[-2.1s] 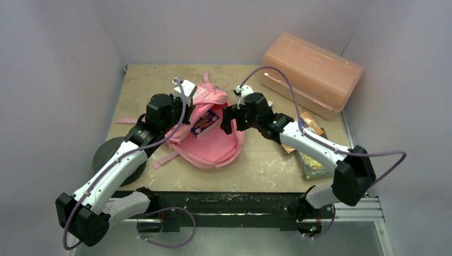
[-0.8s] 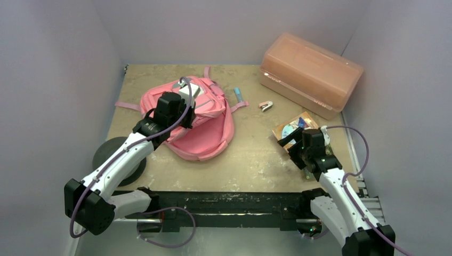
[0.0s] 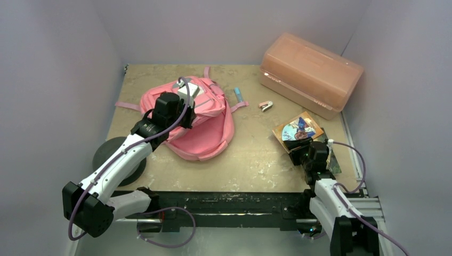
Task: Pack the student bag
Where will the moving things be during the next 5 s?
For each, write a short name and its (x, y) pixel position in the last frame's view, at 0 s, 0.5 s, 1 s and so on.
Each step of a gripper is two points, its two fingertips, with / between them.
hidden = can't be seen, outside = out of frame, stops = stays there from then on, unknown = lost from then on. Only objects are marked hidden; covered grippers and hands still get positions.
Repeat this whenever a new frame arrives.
orange book with light blue picture: (297, 132) (290, 131) (251, 116) (224, 144) (208, 144) (198, 138) (196, 132) (193, 126) (192, 121) (192, 116) (191, 114)
robot's right gripper: (285, 141)/(287, 150) (281, 145)/(281, 145) (255, 137)/(255, 137) (238, 161)/(238, 161) (223, 157)/(223, 157) (208, 143)/(208, 144) (207, 129)/(211, 134) (205, 131)/(205, 131) (198, 117)/(199, 118) (204, 117)/(207, 124) (204, 120)/(204, 120)

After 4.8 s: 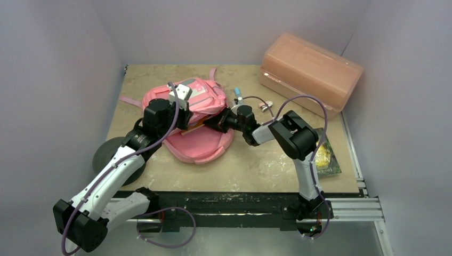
dark green and yellow book: (316, 153) (316, 153) (316, 153) (316, 153) (316, 153) (316, 153) (314, 153) (305, 153) (295, 151) stops
robot's left gripper: (192, 112)/(192, 112) (193, 112)/(193, 112) (194, 114)/(194, 114) (194, 114)/(194, 114) (195, 115)/(195, 115) (196, 116)/(196, 116) (197, 117)/(197, 117) (198, 118)/(198, 118) (201, 114)/(213, 122) (264, 149)/(271, 153) (280, 151)/(285, 152)
robot's right gripper: (204, 123)/(204, 123) (202, 112)/(203, 114) (212, 123)/(220, 130) (248, 123)/(267, 129) (315, 129)/(328, 145) (329, 131)/(338, 149) (327, 134)/(336, 152) (315, 136)/(326, 153) (304, 136)/(316, 151) (302, 134)/(317, 147) (298, 136)/(312, 148)

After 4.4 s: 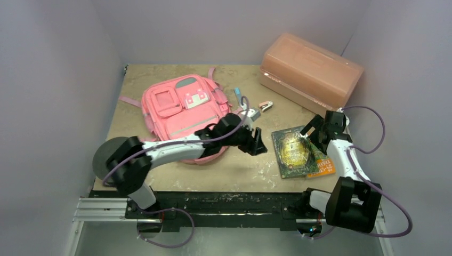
dark green and yellow book: (295, 151) (293, 150) (291, 150) (287, 149) (280, 146) (270, 141) (241, 138) (218, 141) (215, 156) (210, 152) (205, 147)
robot's left gripper: (258, 144)/(266, 149) (280, 151)/(284, 152) (282, 150)/(285, 150) (278, 149)/(281, 149) (274, 149)/(277, 149) (251, 155)/(257, 156) (193, 104)/(206, 107) (193, 119)/(205, 123) (209, 134)/(211, 138) (201, 146)/(202, 146) (188, 137)/(189, 138)
robot's right gripper: (303, 133)/(318, 146) (299, 136)/(313, 148) (294, 137)/(305, 146) (291, 137)/(299, 143) (282, 140)/(287, 142) (275, 135)/(276, 136) (244, 110)/(245, 111) (225, 130)/(226, 130) (222, 146)/(222, 146) (224, 151)/(221, 146) (231, 158)/(223, 148)

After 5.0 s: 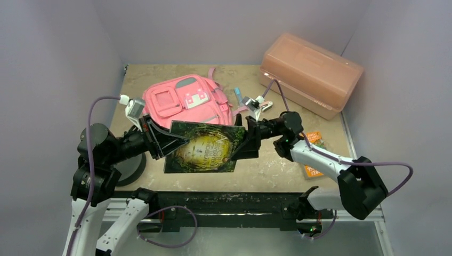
dark green and yellow book: (205, 147) (227, 127) (250, 108) (268, 112) (266, 120) (253, 127) (235, 133) (220, 127) (207, 116) hidden hidden
robot's left gripper: (188, 137)/(188, 138) (187, 125)/(189, 126) (168, 121)/(182, 121) (199, 138)/(208, 146) (204, 143)/(209, 148) (197, 118)/(197, 118) (204, 105)/(204, 105) (208, 108)/(208, 108) stops
robot's right gripper: (231, 158)/(222, 147) (222, 149)/(221, 148) (245, 116)/(247, 117) (271, 122)/(273, 123) (265, 131)/(267, 131) (256, 135)/(257, 135) (239, 142)/(240, 143) (224, 131)/(225, 132) (212, 121)/(213, 122) (199, 110)/(203, 114) (203, 124)/(210, 131)

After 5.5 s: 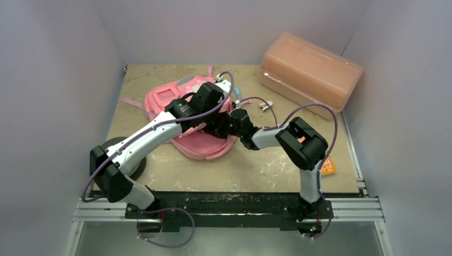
pink backpack: (192, 116) (191, 115) (192, 114) (198, 117) (205, 120) (199, 116) (192, 112) stops
thick orange and green book: (314, 155) (314, 155) (314, 155) (314, 155) (314, 155) (314, 155) (314, 155) (313, 155) (312, 155) (309, 156) (298, 160)
robot's left gripper: (211, 113)/(211, 113) (212, 113)/(212, 113) (212, 113)/(212, 113) (222, 113)/(222, 113) (220, 116)/(220, 116) (214, 116)/(221, 121) (210, 109)/(222, 115) (211, 108)/(224, 115) (211, 109)/(226, 117) stops
robot's right gripper: (204, 128)/(205, 130) (194, 122)/(194, 123) (203, 133)/(210, 136) (231, 126)/(245, 125) (260, 122)/(268, 126) (227, 132)/(233, 134) (233, 128)/(246, 129) (292, 121)/(308, 133) (324, 129)/(333, 146) (321, 130)/(330, 148) (300, 132)/(308, 148)

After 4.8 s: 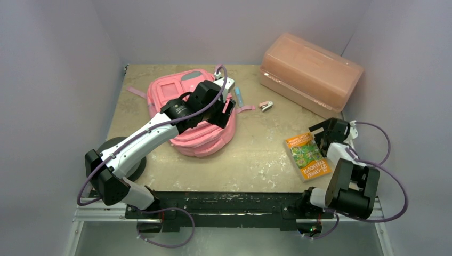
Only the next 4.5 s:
thick orange and green book: (307, 156) (282, 167) (280, 168) (281, 168) (282, 168) (282, 167) (275, 161) (259, 147) (233, 123) (214, 110)
robot's left gripper: (213, 111)/(228, 119) (221, 119)/(234, 125) (245, 157)/(257, 156) (256, 160)/(263, 157) (261, 158)/(266, 156) (266, 156)/(271, 153) (268, 154)/(269, 153) (251, 135)/(253, 135) (212, 111)/(214, 110) (199, 104)/(200, 103)
robot's right gripper: (310, 130)/(318, 147) (283, 141)/(292, 156) (278, 143)/(290, 155) (275, 143)/(287, 153) (273, 140)/(285, 150) (273, 140)/(284, 150) (272, 140)/(284, 149) (273, 129)/(287, 137) (268, 112)/(274, 119) (242, 115)/(242, 113)

